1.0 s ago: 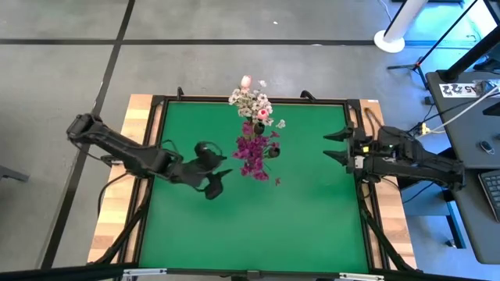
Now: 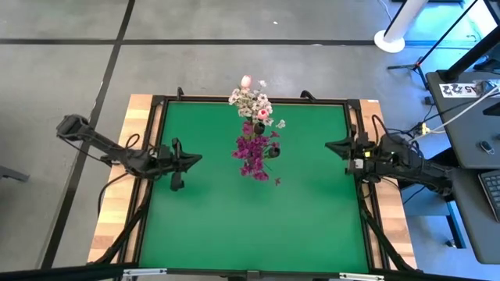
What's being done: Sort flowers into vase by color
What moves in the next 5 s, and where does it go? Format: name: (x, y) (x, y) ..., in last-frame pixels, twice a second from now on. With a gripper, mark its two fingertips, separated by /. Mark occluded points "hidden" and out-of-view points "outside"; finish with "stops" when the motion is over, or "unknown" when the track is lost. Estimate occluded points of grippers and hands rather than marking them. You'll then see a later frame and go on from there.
robot's left gripper: (202, 158)/(202, 158) (195, 149)/(195, 149) (192, 150)/(192, 150) (195, 155)/(195, 155) stops
robot's right gripper: (326, 146)/(326, 145) (349, 130)/(349, 130) (334, 135)/(334, 135) (318, 151)/(318, 151) (315, 147)/(315, 146) stops

